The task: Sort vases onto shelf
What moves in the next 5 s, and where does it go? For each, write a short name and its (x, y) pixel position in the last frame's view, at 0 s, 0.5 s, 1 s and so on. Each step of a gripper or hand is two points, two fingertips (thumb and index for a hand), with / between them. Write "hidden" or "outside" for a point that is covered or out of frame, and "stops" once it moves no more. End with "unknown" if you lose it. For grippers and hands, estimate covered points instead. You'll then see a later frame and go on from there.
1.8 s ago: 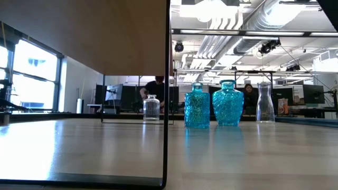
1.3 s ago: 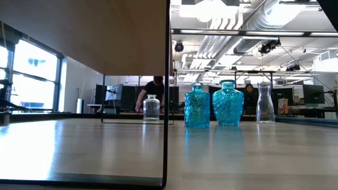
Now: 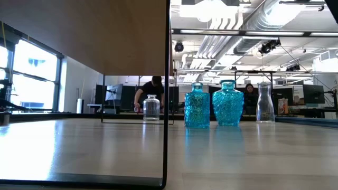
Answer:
robot's right gripper: outside outside outside outside outside outside outside (177, 2)/(177, 2) (178, 13)/(178, 13) (170, 17)/(170, 17) (162, 15)/(162, 15)

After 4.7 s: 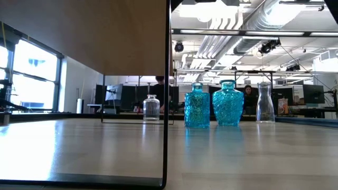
robot's left gripper: outside outside outside outside outside outside (142, 13)/(142, 13) (152, 32)/(152, 32) (131, 57)/(131, 57) (135, 57)/(135, 57) (140, 54)/(140, 54)
robot's right gripper: (165, 17)/(165, 17) (162, 16)/(162, 16) (165, 10)/(165, 10) outside outside (179, 2)/(179, 2) (188, 15)/(188, 15) (193, 21)/(193, 21) stops

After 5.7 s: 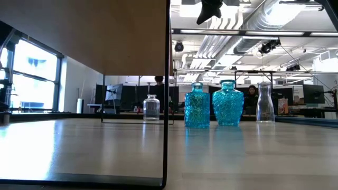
wooden shelf with black metal legs: (100, 84) (100, 84) (100, 84) (100, 84) (100, 84) (100, 84) (100, 84) (104, 84) (110, 84) stops
robot's left gripper: (145, 58)/(145, 58) (150, 39)/(150, 39) (143, 1)/(143, 1) outside (140, 5)/(140, 5) (141, 20)/(141, 20) (139, 57)/(139, 57) (143, 66)/(143, 66) (145, 67)/(145, 65) (122, 58)/(123, 58) (120, 75)/(119, 75)
robot's right gripper: (198, 24)/(198, 24) (188, 37)/(188, 37) (171, 37)/(171, 37) (158, 32)/(158, 32) (166, 63)/(166, 63) (170, 77)/(170, 77) (174, 80)/(174, 80) (176, 80)/(176, 80) (180, 80)/(180, 80) stops

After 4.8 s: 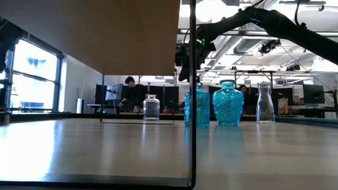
robot's left gripper: (120, 68)/(120, 68) (127, 70)/(127, 70) (126, 67)/(126, 67) (116, 80)/(116, 80) (122, 92)/(122, 92) (119, 90)/(119, 90) (122, 84)/(122, 84) (126, 73)/(126, 73) (135, 11)/(135, 11) outside outside
robot's right gripper: (179, 79)/(179, 79) (182, 79)/(182, 79) (181, 79)/(181, 79) (182, 79)/(182, 79) (182, 79)/(182, 79) (182, 79)/(182, 79) (183, 78)/(183, 78) (178, 65)/(178, 65) (160, 55)/(160, 55) (161, 71)/(161, 71) (164, 74)/(164, 74)

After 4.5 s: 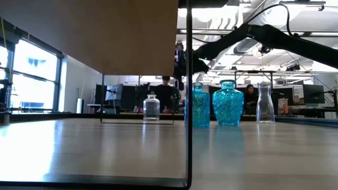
wooden shelf with black metal legs: (108, 84) (107, 84) (106, 84) (101, 84) (101, 84) (101, 84) (99, 84) (88, 84) (81, 84) (78, 84) (78, 84)
human hand: outside outside outside outside outside outside (320, 17)/(257, 57) (298, 5)/(234, 54) (271, 18)/(210, 49) (266, 12)/(198, 44) outside
robot's right gripper: (161, 71)/(161, 71) (164, 74)/(164, 74) (175, 97)/(175, 97) (168, 95)/(168, 95) (173, 96)/(173, 96) (172, 97)/(172, 97) (169, 104)/(169, 104) (165, 101)/(165, 101) (160, 99)/(160, 99) (158, 98)/(158, 98) (159, 96)/(158, 98)

